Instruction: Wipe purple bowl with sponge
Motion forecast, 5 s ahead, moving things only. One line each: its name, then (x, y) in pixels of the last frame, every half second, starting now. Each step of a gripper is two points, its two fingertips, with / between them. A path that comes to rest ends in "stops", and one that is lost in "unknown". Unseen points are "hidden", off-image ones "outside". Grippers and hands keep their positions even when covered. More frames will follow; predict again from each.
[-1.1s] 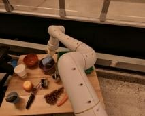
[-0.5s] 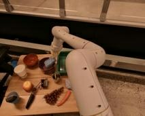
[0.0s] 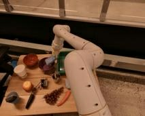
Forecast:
blue sponge: (50, 60) (45, 62) (49, 64) (50, 62) (45, 62) (47, 63) (49, 62) (45, 62) (46, 64) (46, 62) (44, 61)
robot's right gripper: (56, 56)/(57, 55) (50, 57)/(51, 57) (55, 59)/(55, 59) (56, 57)/(57, 56) (50, 57)/(51, 57) (53, 59)/(54, 59) (56, 57)/(56, 57) (49, 57)/(49, 57) (51, 59)/(52, 59) (53, 56)/(54, 56) (47, 57)/(48, 57)

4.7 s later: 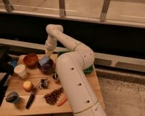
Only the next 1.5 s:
robot's right gripper: (50, 56)/(51, 56) (49, 59)/(50, 58) (56, 58)/(56, 58) (51, 56)/(51, 56)

